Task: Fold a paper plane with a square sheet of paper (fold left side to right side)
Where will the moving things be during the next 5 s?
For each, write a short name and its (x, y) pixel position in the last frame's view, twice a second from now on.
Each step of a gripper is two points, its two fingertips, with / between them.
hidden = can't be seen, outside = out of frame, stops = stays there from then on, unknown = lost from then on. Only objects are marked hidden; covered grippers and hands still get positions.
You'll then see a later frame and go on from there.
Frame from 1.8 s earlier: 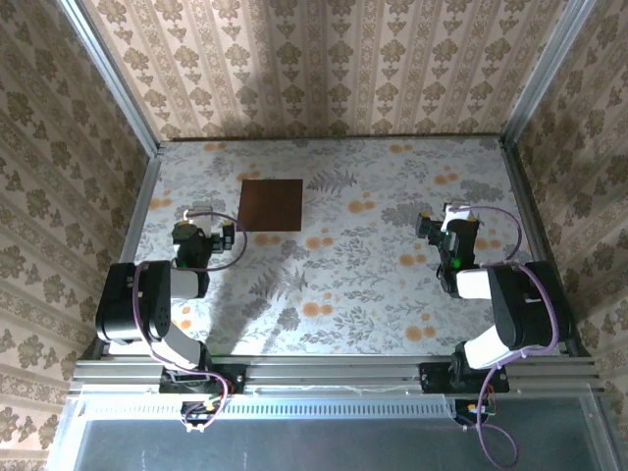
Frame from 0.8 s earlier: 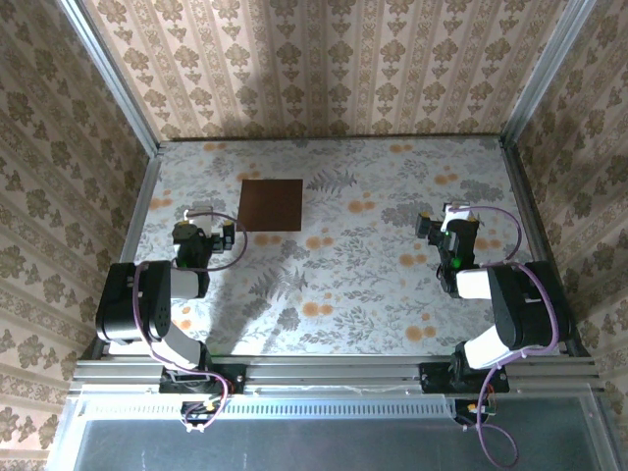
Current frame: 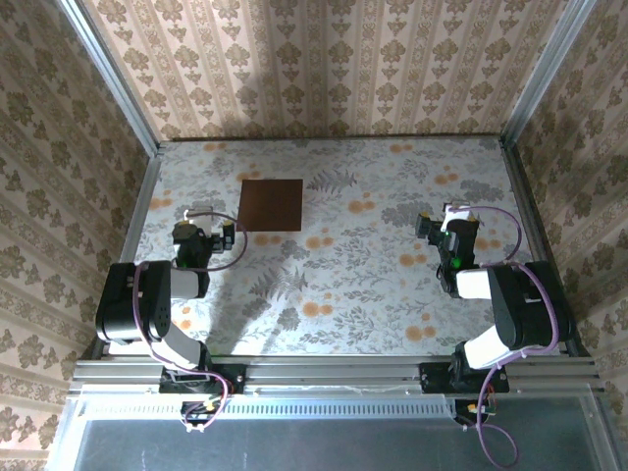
brown square paper: (270, 205) (270, 205) (270, 205) (270, 205) (286, 223) (321, 250) (329, 255) (329, 254) (329, 254) (332, 251) (337, 247)
robot's left gripper: (192, 222)/(226, 223) (180, 214)/(215, 212) (221, 180)/(250, 174) (269, 203)/(294, 197) (283, 221)/(309, 216) (324, 250)/(351, 246) (315, 242)/(335, 238) (304, 263)/(314, 260) (305, 266)/(314, 263) (308, 265)/(317, 262) (296, 251)/(311, 247)
robot's right gripper: (429, 214)/(464, 218) (434, 207)/(471, 212) (423, 209)/(455, 216) (416, 231)/(448, 240) (420, 229)/(453, 238) (421, 232)/(455, 243) (390, 236)/(422, 239) (349, 229)/(376, 228) (338, 233)/(364, 231) (332, 243)/(352, 240) (338, 242)/(346, 241)

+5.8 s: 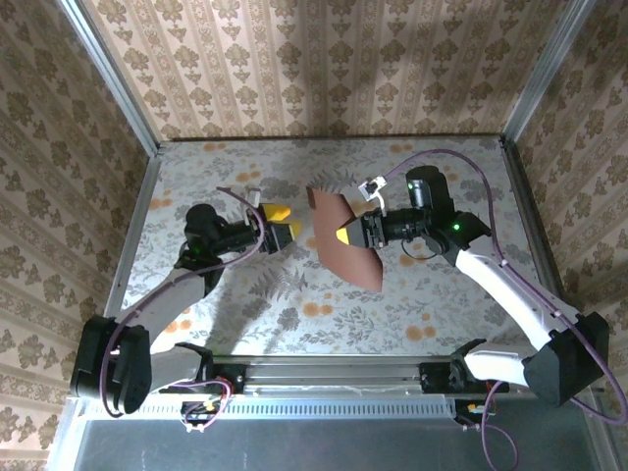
brown square paper: (344, 239) (339, 234) (339, 232) (336, 249) (333, 264) (339, 264) stops
robot's left gripper: (290, 211)/(300, 225) (314, 223)/(315, 231) (316, 225)/(316, 225) (314, 256)/(314, 256) (310, 260)/(310, 260) (312, 257)/(318, 255) (333, 251)/(346, 249) (338, 254)/(343, 253) stops
robot's right gripper: (338, 233)/(341, 230) (338, 226)/(341, 222) (354, 222)/(366, 219) (357, 243)/(370, 245) (358, 263)/(360, 263) (358, 263)/(359, 263) (356, 263)/(357, 263) (356, 263)/(356, 263) (355, 263)/(357, 264) (367, 253)/(371, 254) (352, 250)/(361, 253)

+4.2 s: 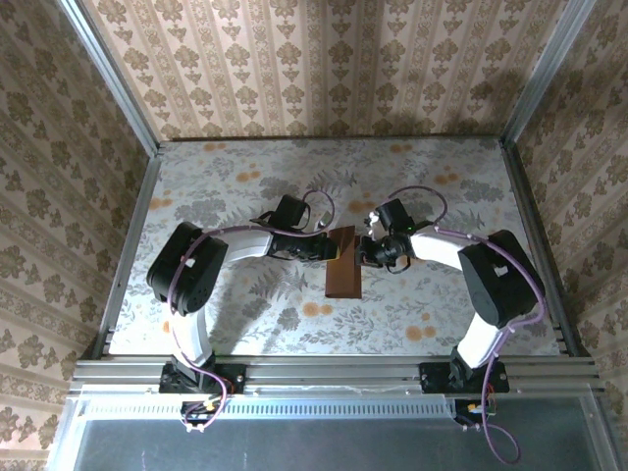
robot's left gripper: (337, 257)/(339, 256) (337, 256)/(339, 256) (337, 256)/(339, 255) (336, 255)/(340, 254) (321, 251)/(336, 250) (325, 260)/(338, 260) stops
robot's right gripper: (357, 260)/(359, 260) (364, 253)/(371, 255) (348, 254)/(357, 258) (350, 256)/(352, 257) (353, 259)/(355, 260) (352, 259)/(355, 260) (361, 250)/(372, 253) (373, 249)/(385, 252) (374, 249)/(386, 253) stops

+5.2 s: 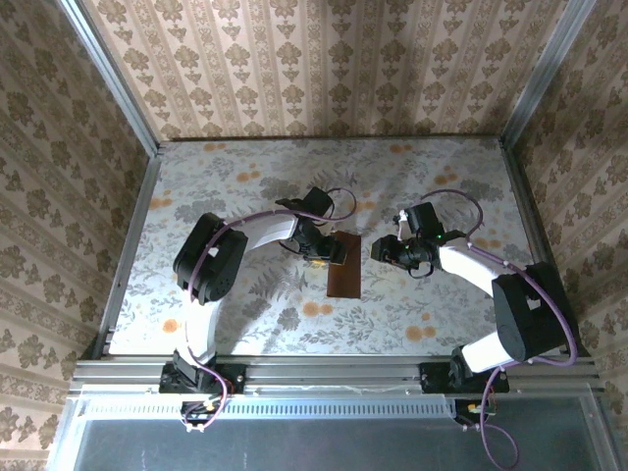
robot's right gripper: (374, 254)/(387, 257) (364, 259)/(373, 262) (354, 263)/(358, 264) (356, 266)/(356, 266) (356, 266)/(356, 266) (355, 266)/(357, 266) (354, 258)/(359, 260) (365, 255)/(371, 257) (363, 260)/(368, 262) stops

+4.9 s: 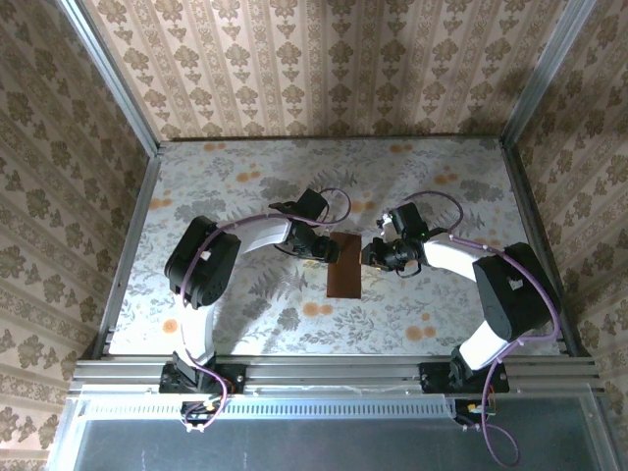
robot's left gripper: (319, 258)/(334, 261) (319, 258)/(334, 261) (319, 257)/(335, 260) (329, 248)/(339, 250) (341, 263)/(343, 263) (334, 269)/(335, 269) (334, 265)/(334, 265) (338, 268)/(338, 268) stops
robot's right gripper: (362, 261)/(367, 262) (357, 268)/(359, 268) (357, 270)/(358, 270) (357, 270)/(357, 270) (356, 269)/(357, 270) (356, 270)/(357, 270) (356, 270)/(357, 270) (356, 270)/(356, 270) (354, 265)/(355, 265) (341, 250)/(341, 250) (343, 255)/(344, 255)

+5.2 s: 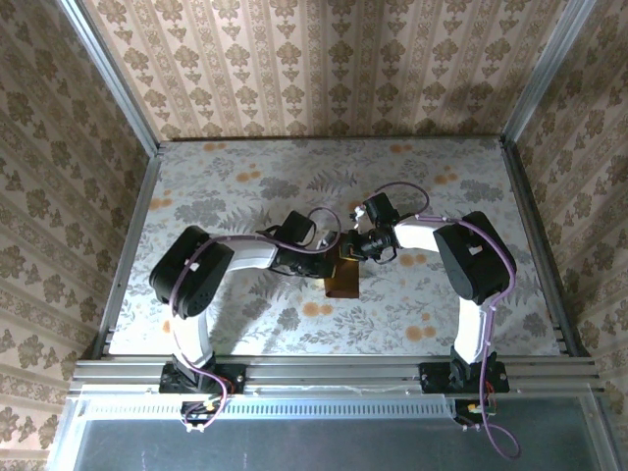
robot's left gripper: (333, 275)/(333, 275) (327, 290)/(327, 290) (321, 303)/(321, 303) (333, 270)/(333, 270) (331, 277)/(331, 277) (333, 277)/(333, 277) (334, 277)/(334, 277) (340, 272)/(340, 272) (345, 268)/(346, 268) (341, 265)/(341, 265) (336, 257)/(336, 257)
robot's right gripper: (344, 256)/(344, 256) (344, 255)/(344, 256) (343, 256)/(344, 256) (343, 255)/(344, 256) (344, 256)/(345, 256) (349, 252)/(349, 252) (352, 281)/(352, 281) stops

